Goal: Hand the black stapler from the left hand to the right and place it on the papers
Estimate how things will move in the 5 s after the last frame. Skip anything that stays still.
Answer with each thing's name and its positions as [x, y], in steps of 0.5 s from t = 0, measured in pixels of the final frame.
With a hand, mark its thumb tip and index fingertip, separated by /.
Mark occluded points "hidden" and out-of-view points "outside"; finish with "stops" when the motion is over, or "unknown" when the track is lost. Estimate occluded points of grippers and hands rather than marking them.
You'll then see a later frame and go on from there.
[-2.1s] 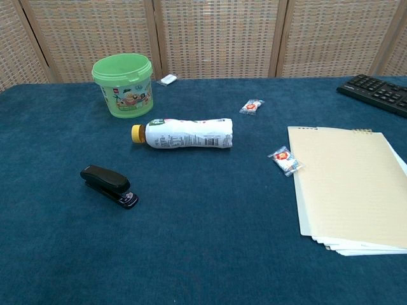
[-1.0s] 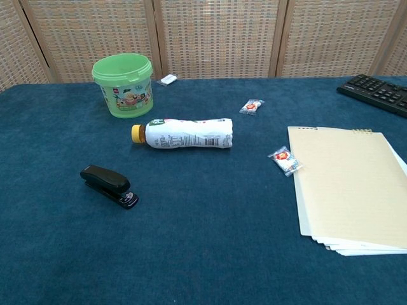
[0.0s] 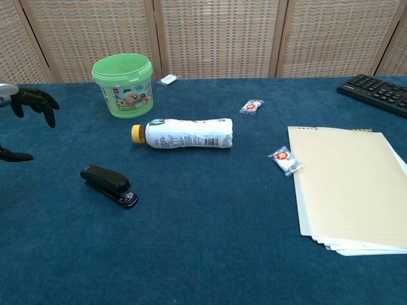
black stapler: [109, 186] [109, 186] [109, 186] [112, 185] [138, 154] [195, 144] [258, 152] [258, 172] [245, 180] stops
left robot hand: [33, 158]/[53, 126] [72, 172]/[87, 149] [93, 187]/[107, 165] [105, 190]/[113, 172] [132, 162]/[141, 141] [192, 152]/[200, 130] [257, 159]/[264, 137] [259, 177]/[265, 157] [245, 173]/[268, 129] [149, 93]/[170, 46] [0, 98]/[18, 55]

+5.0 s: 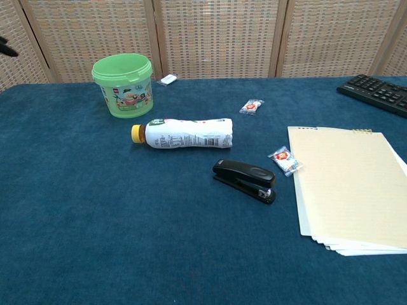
black stapler: [245, 180] [245, 180] [245, 180] [245, 180] [245, 180] [244, 179] [253, 167] [298, 153] [344, 151] [351, 164] [354, 172]
right robot hand: outside [361, 136]/[343, 81] [312, 158]/[300, 106] [247, 188]/[241, 143] [245, 195]/[241, 157] [246, 193]/[247, 164] [256, 176]/[262, 155] [301, 162]/[309, 140] [345, 159]/[356, 138] [356, 174]/[362, 146] [374, 174]/[373, 124]

